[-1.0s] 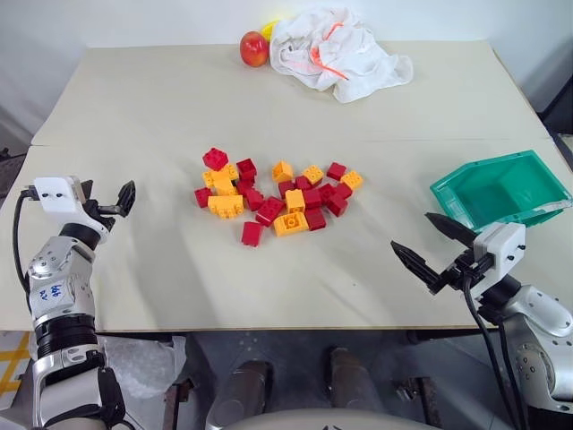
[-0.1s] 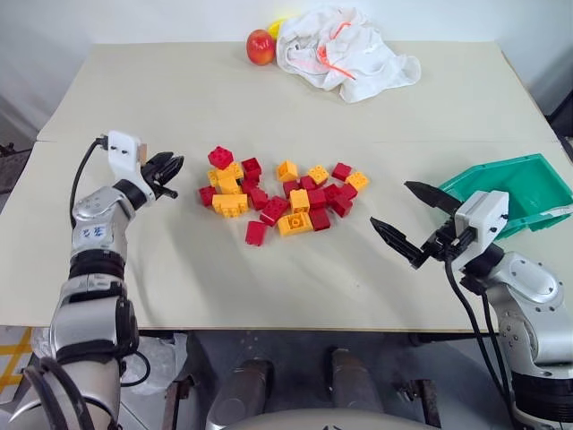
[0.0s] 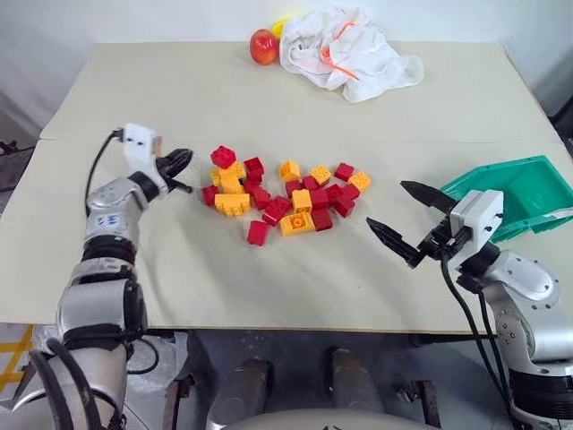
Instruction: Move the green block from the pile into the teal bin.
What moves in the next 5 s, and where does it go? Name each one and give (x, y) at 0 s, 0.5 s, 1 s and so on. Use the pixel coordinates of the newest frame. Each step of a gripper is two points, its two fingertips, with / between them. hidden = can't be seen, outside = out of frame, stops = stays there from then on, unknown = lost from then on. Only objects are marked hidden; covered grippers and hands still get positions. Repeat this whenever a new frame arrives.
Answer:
green block: hidden hidden (226, 175) (229, 174) (228, 173) (227, 173) (229, 159) (354, 209) (379, 216) (375, 207) (369, 202)
long yellow block: (233, 204) (227, 213) (222, 219) (226, 219) (224, 219) (221, 219) (221, 218) (227, 219) (227, 219) (225, 218) (220, 218)
long yellow block: (228, 174) (251, 186) (267, 195) (271, 195) (270, 194) (268, 193) (268, 193) hidden hidden (271, 193) (267, 193)
small yellow block: (232, 185) (239, 197) (244, 207) (248, 206) (247, 206) (244, 205) (244, 205) (250, 206) (250, 208) (248, 204) (244, 204)
small red block: (223, 157) (247, 167) (266, 173) (272, 171) (271, 169) (269, 168) (269, 168) (274, 168) (274, 168) (272, 168) (268, 168)
small red block: (254, 168) (256, 162) (261, 159) (264, 158) (263, 157) (261, 156) (261, 156) (267, 156) (267, 156) (264, 157) (260, 156)
small red block: (261, 198) (260, 209) (260, 218) (264, 217) (263, 217) (261, 216) (261, 216) (266, 215) (266, 215) (264, 215) (261, 215)
long red block: (276, 211) (276, 219) (276, 227) (280, 226) (278, 226) (276, 225) (276, 225) (280, 224) (280, 224) (278, 224) (275, 224)
left gripper: (192, 151)/(186, 149) (226, 161)/(221, 158) (227, 145)/(222, 142) (182, 185)/(163, 169) (222, 185)/(202, 165) (237, 182)/(220, 167) (236, 168)/(222, 154) (355, 219)/(350, 193) (344, 235)/(344, 201) (289, 212)/(285, 178) (272, 212)/(266, 176)
right gripper: (366, 218)/(400, 182) (362, 227)/(388, 190) (358, 236)/(378, 198) (366, 236)/(382, 198) (363, 235)/(380, 197) (363, 237)/(382, 200) (366, 235)/(387, 197) (405, 237)/(432, 202) (427, 251)/(460, 216) (415, 252)/(444, 213) (363, 207)/(384, 180)

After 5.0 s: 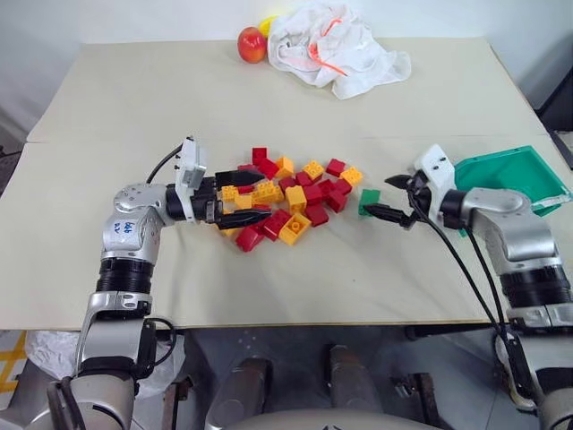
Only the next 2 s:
green block: (369, 202) (415, 186) (461, 169) (480, 196) (486, 206)
left gripper: (272, 212)/(266, 176) (294, 219)/(290, 179) (316, 225)/(313, 181) (316, 210)/(311, 168) (295, 203)/(288, 163)
right gripper: (363, 207)/(384, 180) (405, 195)/(427, 166) (447, 183)/(469, 151) (451, 183)/(481, 146) (430, 194)/(458, 155)

